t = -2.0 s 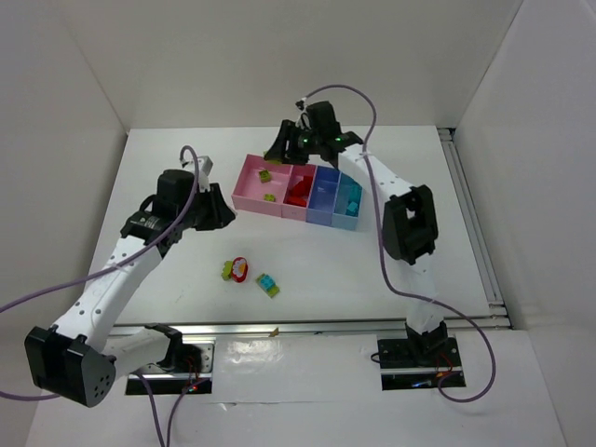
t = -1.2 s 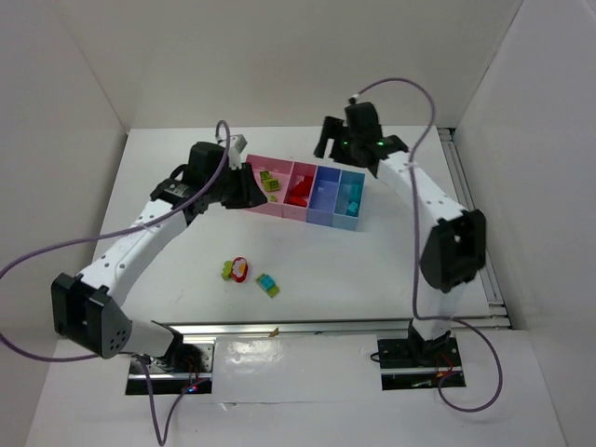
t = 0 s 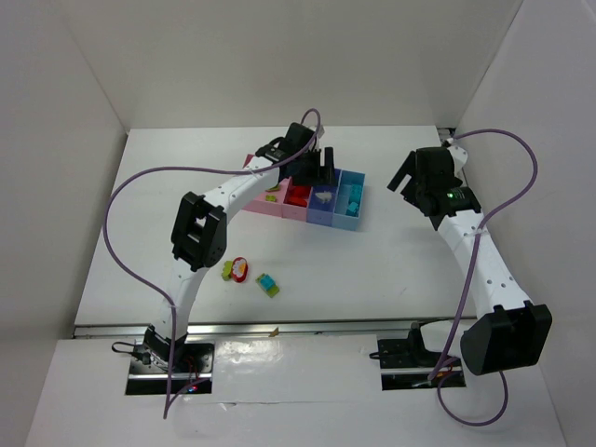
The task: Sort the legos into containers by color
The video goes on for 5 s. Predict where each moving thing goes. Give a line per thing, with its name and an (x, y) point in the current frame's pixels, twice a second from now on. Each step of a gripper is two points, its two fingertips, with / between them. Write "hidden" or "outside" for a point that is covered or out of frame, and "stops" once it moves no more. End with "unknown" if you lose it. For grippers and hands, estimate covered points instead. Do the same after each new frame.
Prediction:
teal brick: (266, 281) (266, 281) (266, 281) (266, 281) (266, 281) hidden (292, 213) (290, 213) (290, 212) (290, 212) (303, 206)
long lime green brick: (268, 286) (268, 286) (268, 286) (268, 286) (269, 285) (274, 270) (284, 229) (284, 214) (283, 214) (283, 214) (267, 210)
robot's left gripper: (314, 185)/(336, 184) (279, 189)/(308, 189) (205, 219)/(236, 210) (187, 220)/(217, 207) (188, 228)/(218, 216) (189, 225)/(219, 214) (235, 208)/(256, 206) (266, 202)/(274, 204) (273, 206)/(278, 208) (280, 210)/(280, 212) (258, 204)/(260, 203)
robot's right gripper: (398, 184)/(425, 201) (388, 189)/(417, 204) (288, 264)/(314, 250) (263, 285)/(285, 267) (257, 287)/(273, 272) (265, 278)/(273, 271) (290, 207)/(299, 205) (282, 207)/(286, 206) (283, 207)/(285, 207) (282, 207)/(284, 207) (294, 202)/(299, 202)

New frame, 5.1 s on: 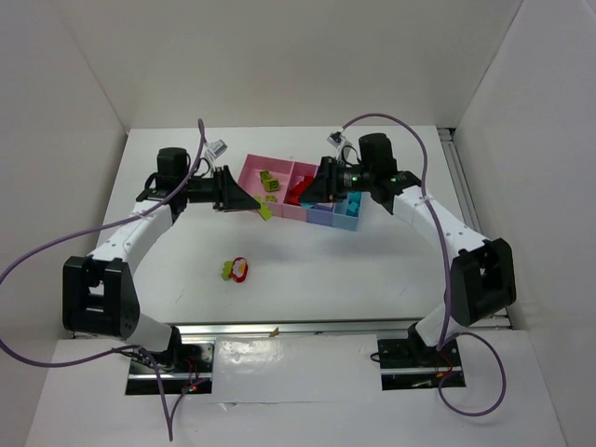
teal brick: (306, 204) (336, 186) (343, 190) (344, 193) stops
long lime green brick: (263, 209) (256, 206) (255, 205) (275, 196) (301, 188) (295, 184) (258, 179) (250, 188) stops
robot's left gripper: (257, 206)/(259, 205) (241, 199)/(248, 197) (244, 206)/(252, 204) (267, 189)/(275, 188) (298, 182)/(306, 181) (289, 181)/(297, 179) (249, 174)/(269, 167) (217, 191)/(238, 183) (174, 221)/(194, 209) stops
robot's right gripper: (299, 198)/(305, 199) (340, 177)/(350, 180) (341, 175)/(357, 179) (351, 175)/(371, 181) (384, 173)/(408, 182) (390, 179)/(414, 188) (381, 185)/(404, 193) (299, 223)/(326, 216) (241, 275)/(260, 252) (238, 284)/(252, 258) (236, 280)/(247, 260)

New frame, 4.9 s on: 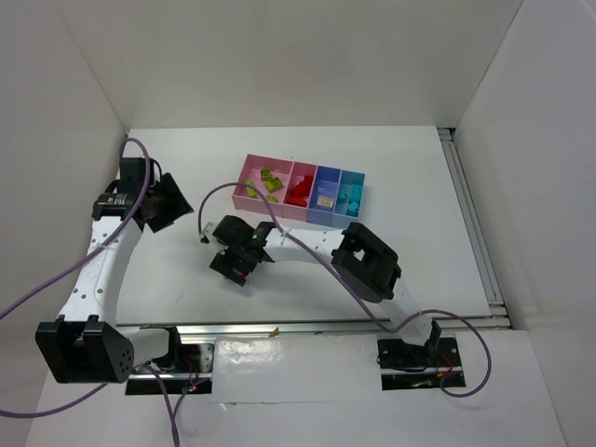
rounded lime green brick: hidden (227, 270) hidden hidden hidden hidden hidden (262, 214) (258, 191) (264, 185) (261, 190)
red oval flower brick: (239, 269) hidden hidden hidden hidden hidden hidden hidden hidden hidden (294, 188)
robot's left gripper: (172, 221)/(190, 209) (187, 219)/(206, 210) (195, 222)/(213, 212) (229, 208)/(243, 201) (256, 226)/(269, 220) (267, 237)/(275, 232) (271, 230)/(275, 227) (265, 212)/(268, 208) (255, 180)/(262, 176) (252, 180)/(273, 171) (248, 173)/(269, 165)
robot's right gripper: (236, 281)/(249, 258) (240, 278)/(251, 260) (261, 270)/(276, 253) (271, 250)/(290, 235) (272, 244)/(292, 231) (274, 243)/(294, 230) (275, 239)/(296, 226) (278, 232)/(299, 220) (295, 216)/(317, 207) (292, 191)/(312, 185) (286, 186)/(314, 178)

